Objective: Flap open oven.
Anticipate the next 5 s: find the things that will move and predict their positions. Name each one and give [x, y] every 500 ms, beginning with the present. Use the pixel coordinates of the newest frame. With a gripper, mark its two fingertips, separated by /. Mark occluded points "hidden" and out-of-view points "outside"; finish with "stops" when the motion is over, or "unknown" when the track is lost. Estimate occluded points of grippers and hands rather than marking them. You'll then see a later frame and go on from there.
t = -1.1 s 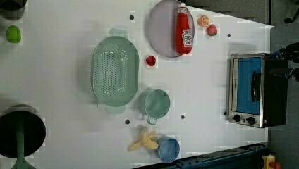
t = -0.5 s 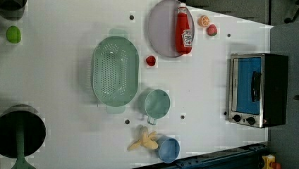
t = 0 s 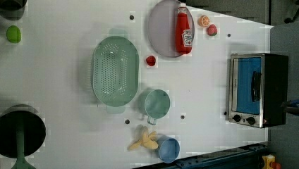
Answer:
blue oven door with black handle: [249, 86] [249, 86] [249, 86] [249, 86] [249, 86] [249, 86] [248, 86] [245, 86] [239, 85] [230, 85] [225, 85]
robot gripper: [281, 105]/[284, 110] [278, 99]/[280, 103] [274, 93]/[276, 96] [270, 89]/[271, 91] [259, 91]/[259, 93] [259, 89]/[259, 91] [256, 88]/[256, 90] [248, 87]/[248, 90] [232, 86]/[232, 89] [211, 87]/[211, 90] [202, 88]/[202, 91]

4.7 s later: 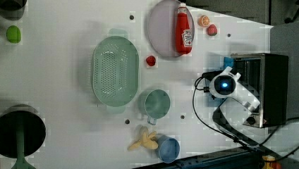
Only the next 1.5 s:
robot gripper: [204, 88]/[204, 91] [200, 87]/[200, 91] [212, 81]/[214, 84] [250, 78]/[251, 81]

